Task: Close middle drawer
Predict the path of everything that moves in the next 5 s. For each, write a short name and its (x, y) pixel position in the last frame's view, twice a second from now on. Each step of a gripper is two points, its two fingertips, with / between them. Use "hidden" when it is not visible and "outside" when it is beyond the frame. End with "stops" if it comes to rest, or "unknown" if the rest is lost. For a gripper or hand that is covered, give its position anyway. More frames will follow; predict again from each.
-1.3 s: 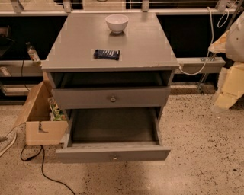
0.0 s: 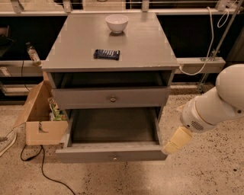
robot gripper: (164, 153)/(162, 150) (161, 159)/(160, 156) (159, 165)/(157, 162) (155, 173)/(153, 170) (149, 180)/(147, 177) (143, 176)/(142, 173) (141, 169)/(140, 166) (141, 161)/(140, 159) (141, 160)/(140, 158) (141, 158)/(140, 156) (141, 153)/(141, 151)

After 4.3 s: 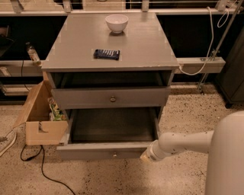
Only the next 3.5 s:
gray drawer with round knob: (114, 135) (113, 133) (113, 131) (113, 129) (113, 126) (113, 122) (113, 120) (113, 119)
robot gripper: (141, 159)/(140, 157) (141, 154)/(141, 152) (141, 149)/(141, 147) (141, 143)/(141, 141) (141, 137)/(141, 135) (142, 127)/(142, 125) (142, 122)/(142, 120) (143, 120)/(143, 119)

